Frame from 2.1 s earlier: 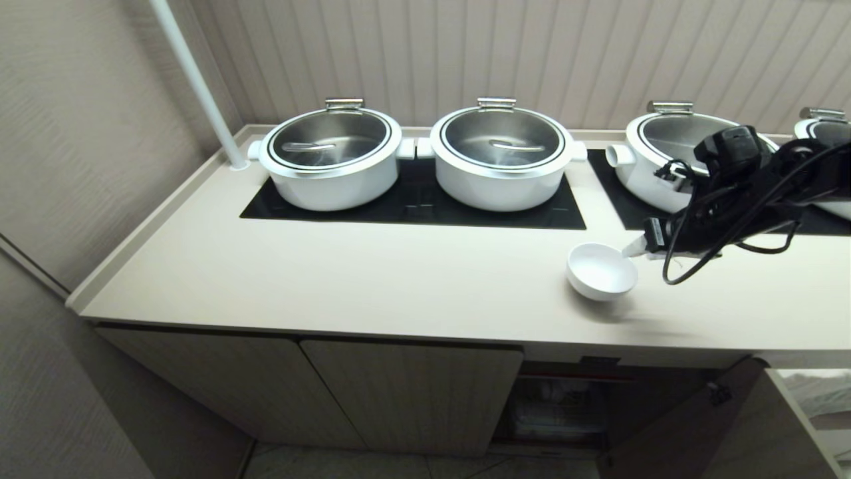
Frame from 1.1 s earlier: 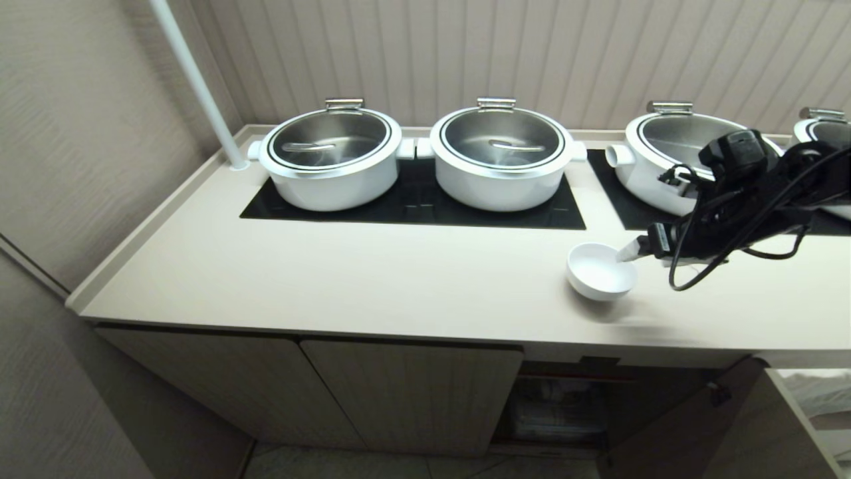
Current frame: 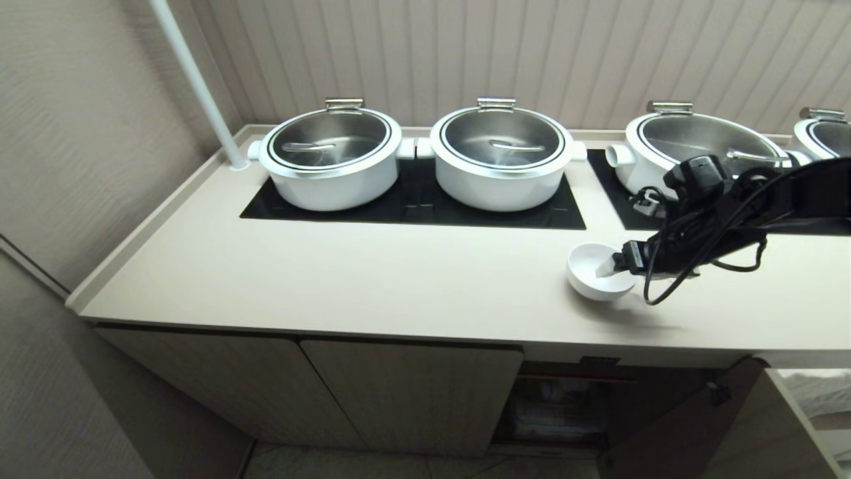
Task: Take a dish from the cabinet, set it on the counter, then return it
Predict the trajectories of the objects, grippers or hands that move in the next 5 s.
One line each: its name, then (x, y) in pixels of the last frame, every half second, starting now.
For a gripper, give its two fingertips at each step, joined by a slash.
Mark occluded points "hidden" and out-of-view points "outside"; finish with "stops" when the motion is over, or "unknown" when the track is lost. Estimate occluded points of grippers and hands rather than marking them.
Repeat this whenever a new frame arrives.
white bowl: (602, 273) (602, 273) (602, 273) (602, 273) (601, 274) (598, 277) (602, 277) (606, 277) (612, 277) (621, 271) (646, 303)
robot's right gripper: (600, 276)/(650, 277) (596, 277)/(646, 279) (593, 282)/(643, 284) (595, 284)/(641, 285) (612, 283)/(624, 284) (616, 282)/(621, 283) (620, 283)/(625, 283) (626, 283)/(631, 284) (629, 283)/(635, 284) (640, 274)/(646, 276) (660, 291)/(666, 293)

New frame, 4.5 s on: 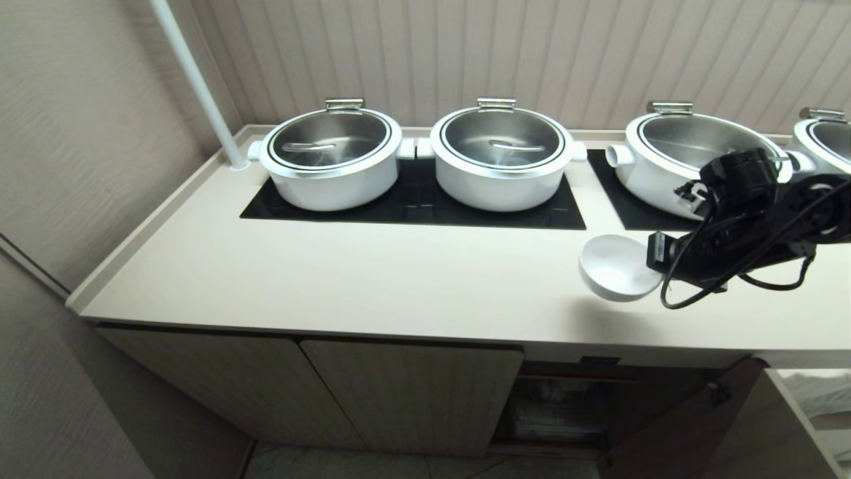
white bowl: (620, 269) (644, 301) (669, 334) (693, 375) (713, 428) (722, 463) (724, 478) stops
robot's right gripper: (639, 275)/(645, 277) (658, 289)/(665, 291) (689, 330)/(695, 333) (711, 376)/(718, 379) (737, 437)/(745, 439) (744, 471)/(752, 473) outside outside outside outside outside

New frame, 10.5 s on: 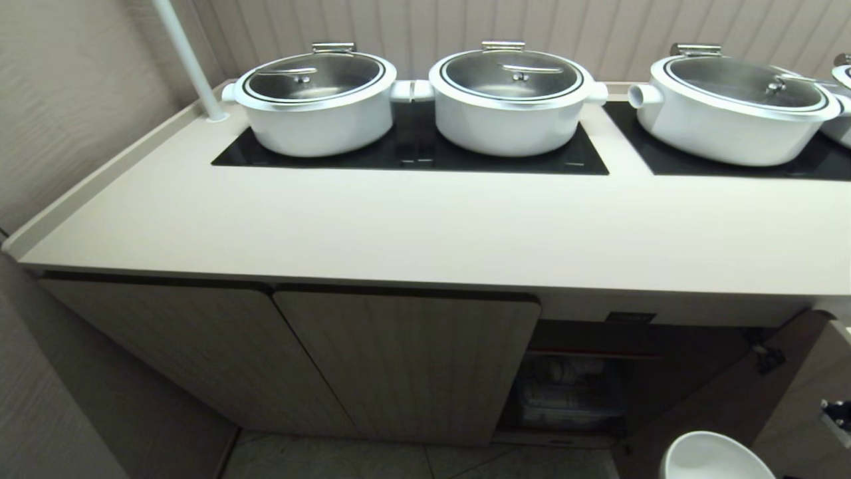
white bowl: (723, 478) (723, 478) (723, 478) (723, 478) (723, 478) (723, 478) (723, 478) (723, 478) (722, 468) (719, 449) (715, 432)
robot's right gripper: outside outside outside outside outside outside outside outside (743, 477)/outside (740, 459)/(747, 462) (737, 438)/(744, 442)

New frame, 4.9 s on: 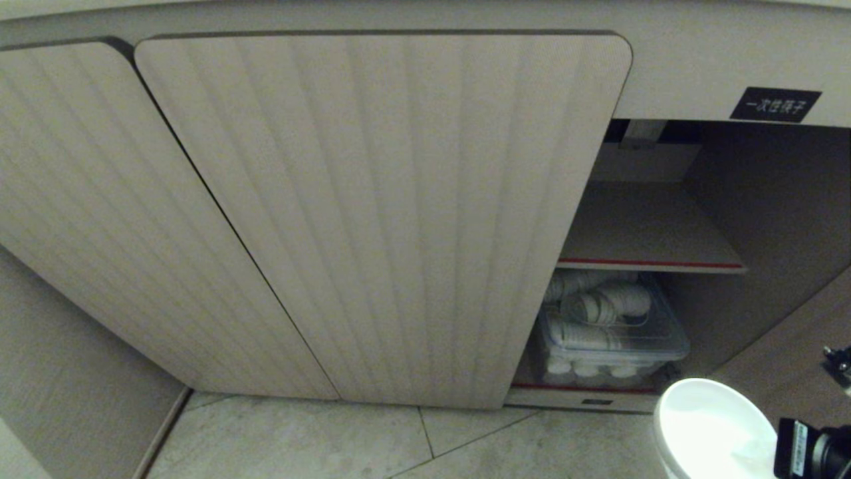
white bowl: (717, 439) (708, 409) (697, 372) (687, 342) (686, 320) (692, 299) (688, 286) (678, 264) (674, 254) stops
robot's right gripper: (739, 448)/(747, 452) (731, 420)/(738, 425) (717, 387)/(724, 392) (702, 358)/(709, 363) (703, 339)/(710, 344) (713, 320)/(719, 326) (711, 308)/(717, 313) (701, 283)/(706, 288) (696, 273)/(701, 277) stops

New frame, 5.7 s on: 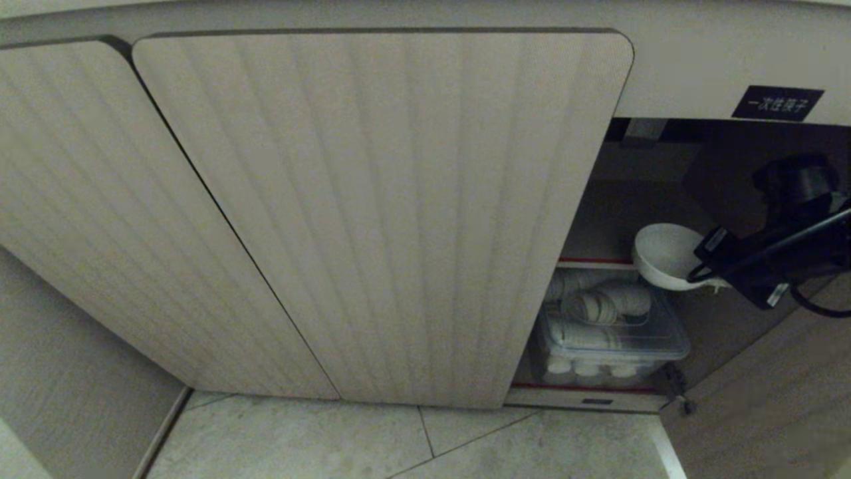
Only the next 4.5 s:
white bowl: (674, 257) (671, 245) (668, 238) (663, 236) (658, 234) (653, 231) (648, 228) (641, 226) (637, 227) (634, 228)
robot's right gripper: (696, 275)/(702, 280) (693, 264)/(698, 268) (687, 256)/(692, 261) (685, 255)/(689, 259) (681, 254)/(686, 259) (679, 247)/(683, 252) (669, 246)/(674, 251) (661, 244)/(665, 249) stops

